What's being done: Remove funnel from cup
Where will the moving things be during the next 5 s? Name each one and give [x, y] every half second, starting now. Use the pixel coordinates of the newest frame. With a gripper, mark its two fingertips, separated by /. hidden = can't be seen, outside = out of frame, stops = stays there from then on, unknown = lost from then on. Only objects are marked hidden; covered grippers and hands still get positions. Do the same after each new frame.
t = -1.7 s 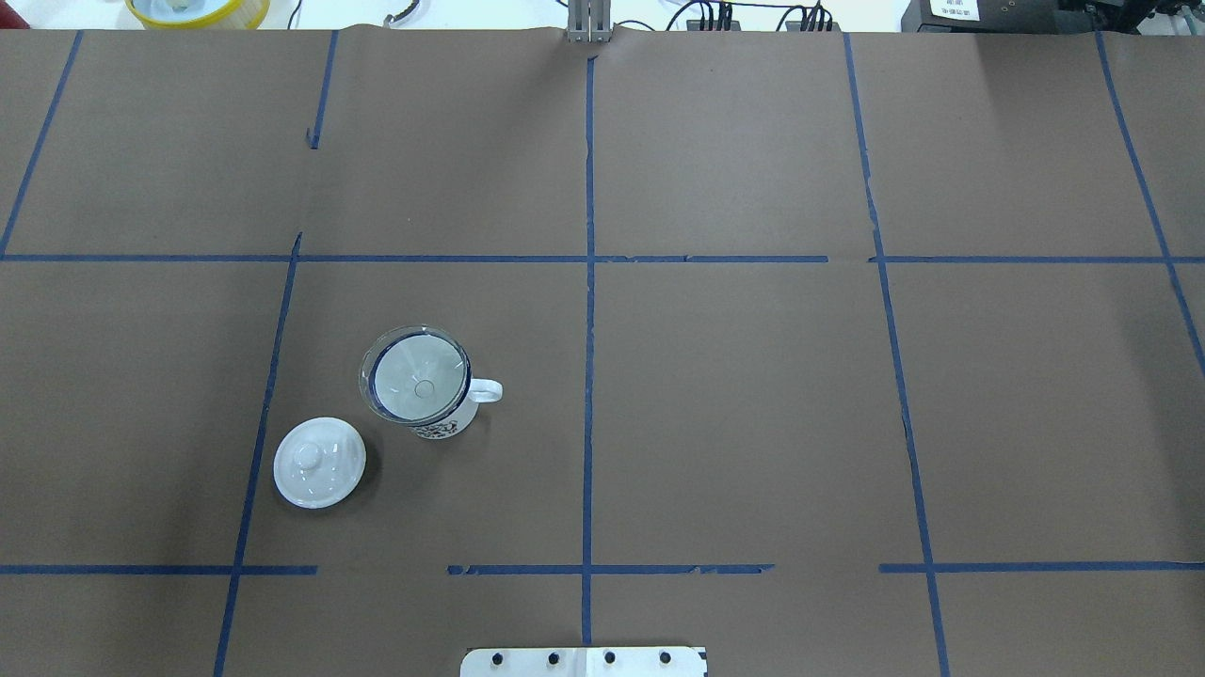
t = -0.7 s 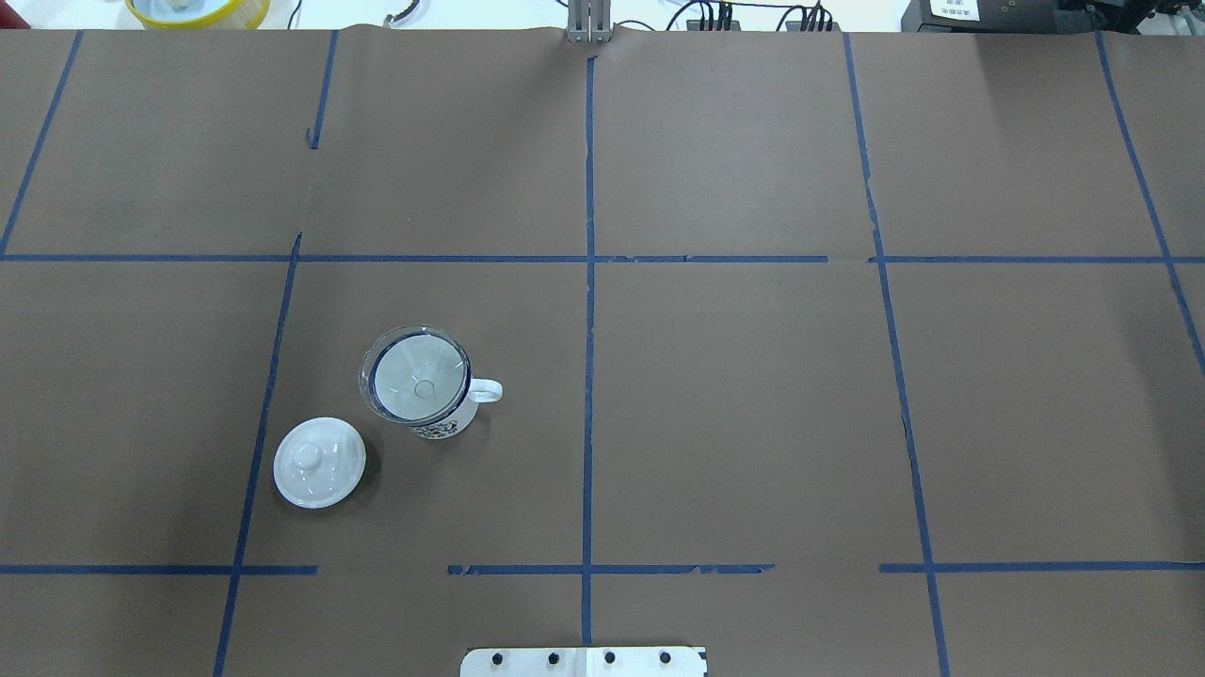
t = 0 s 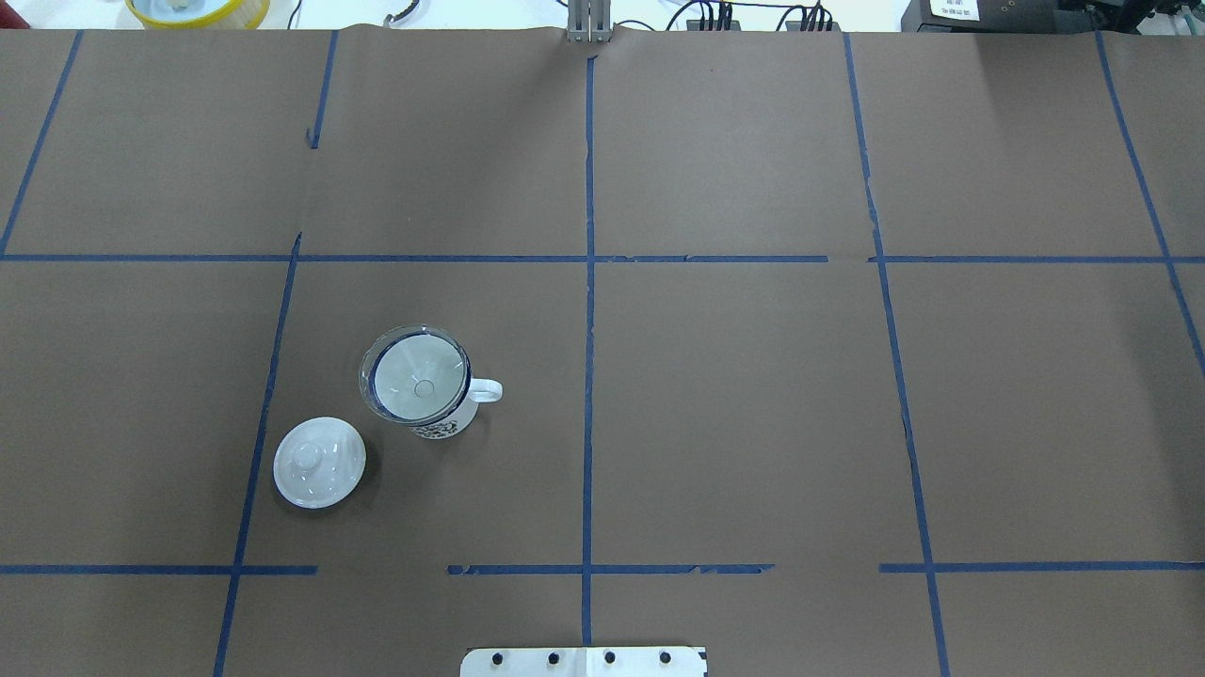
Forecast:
clear funnel: [416, 376] [416, 376] [416, 376] [416, 376] [416, 376] [416, 376] [416, 376] [414, 367] [412, 357] [411, 347] [407, 283]
robot's left gripper: outside [94, 254]/[172, 211] [252, 295]/[328, 244] [347, 346]/[424, 302] [388, 364]/[462, 325] [415, 355]/[484, 319] [430, 369]/[488, 339] [451, 362]/[471, 351] [464, 349]/[467, 348] [456, 306]/[459, 304] [422, 213]/[425, 211]

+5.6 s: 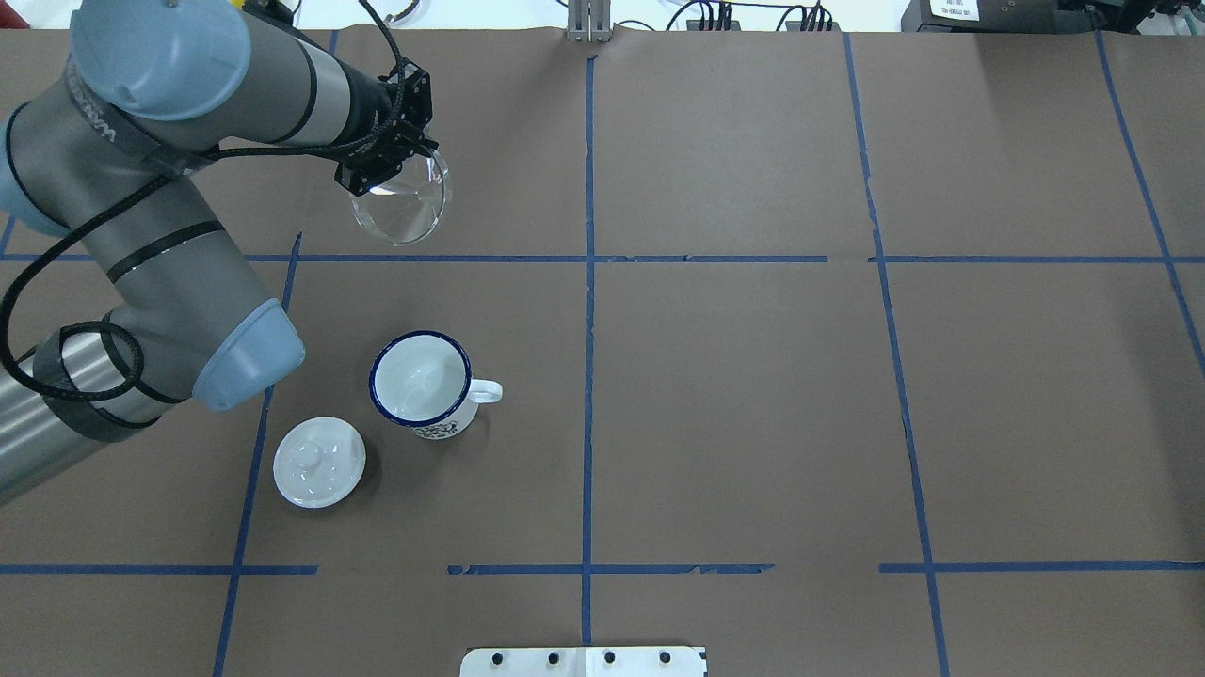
clear funnel: [401, 194] [394, 168] [388, 146] [396, 168] [403, 186] [400, 184] stops
robot's left gripper: [423, 131]/[424, 128] [397, 88]/[398, 85] [383, 102]/[383, 99] [395, 132]/[395, 129] [399, 145]/[399, 143] [396, 144]/[396, 141] [394, 144]/[395, 142] [394, 157]/[395, 130] [389, 169]/[392, 118] [359, 234]/[373, 182] [303, 307]/[339, 259]

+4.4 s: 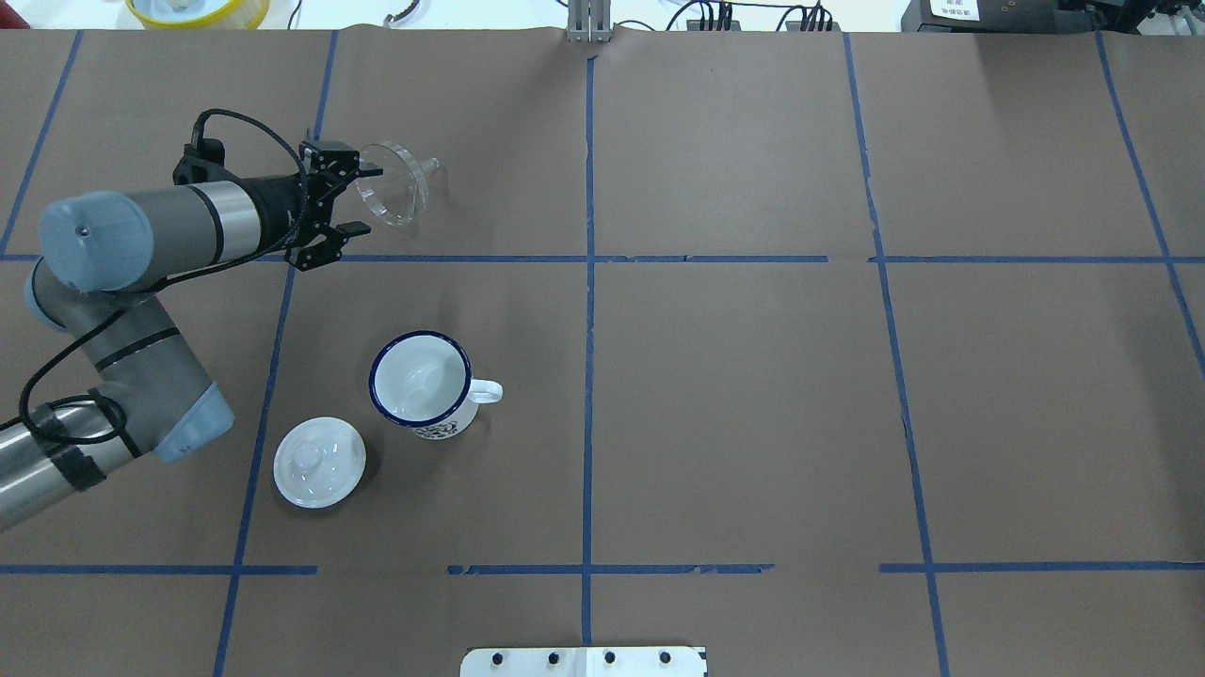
white lid with knob: [318, 463] [318, 463] [318, 463] [318, 463] [318, 463] [319, 462] [332, 450] [319, 433] [339, 425] [373, 406] [406, 387]
robot's left gripper: [367, 222]/[378, 169] [312, 293]/[344, 245] [279, 387]/[331, 348] [267, 444]/[325, 408] [273, 473]/[331, 439] [288, 472]/[330, 448] [315, 448]/[341, 432] [294, 440]/[322, 423] [318, 431]/[347, 412] [371, 413]/[399, 395] [395, 386]/[422, 369]

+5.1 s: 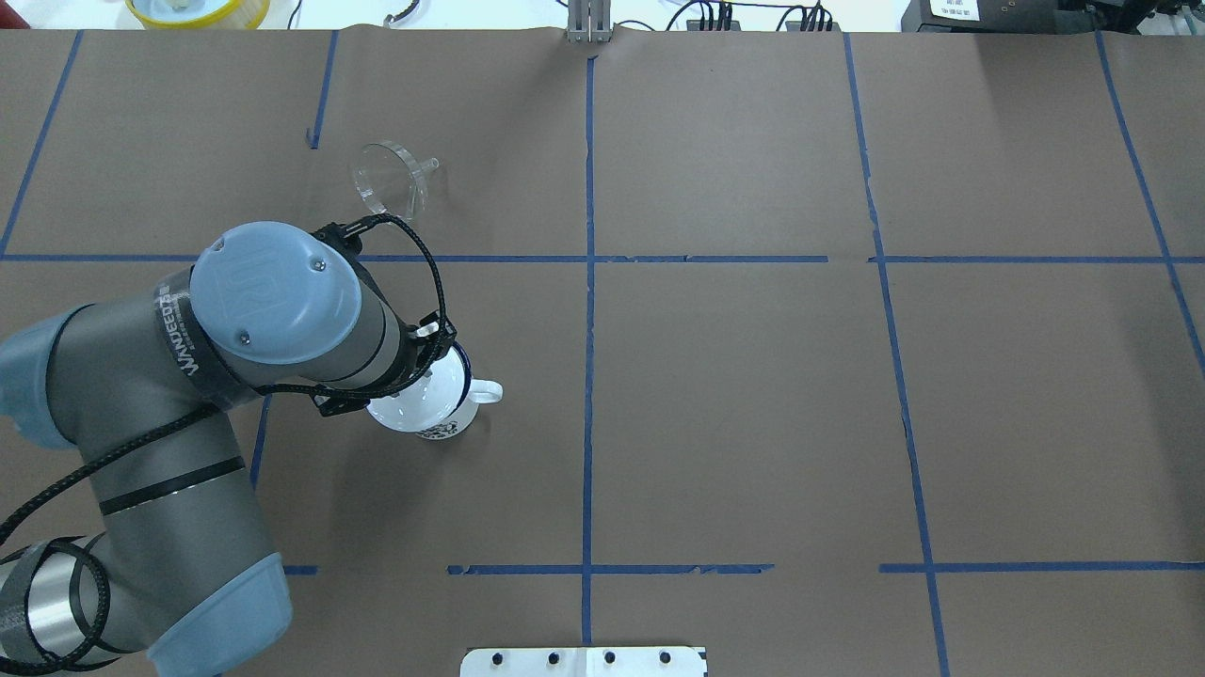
robot's left gripper: [395, 384]/[423, 367] [395, 382]/[422, 366] [399, 380]/[427, 364] [400, 379]/[427, 364] [398, 381]/[436, 360] [369, 362]/[444, 324] [252, 252]/[339, 231] outside/[66, 192] outside outside outside

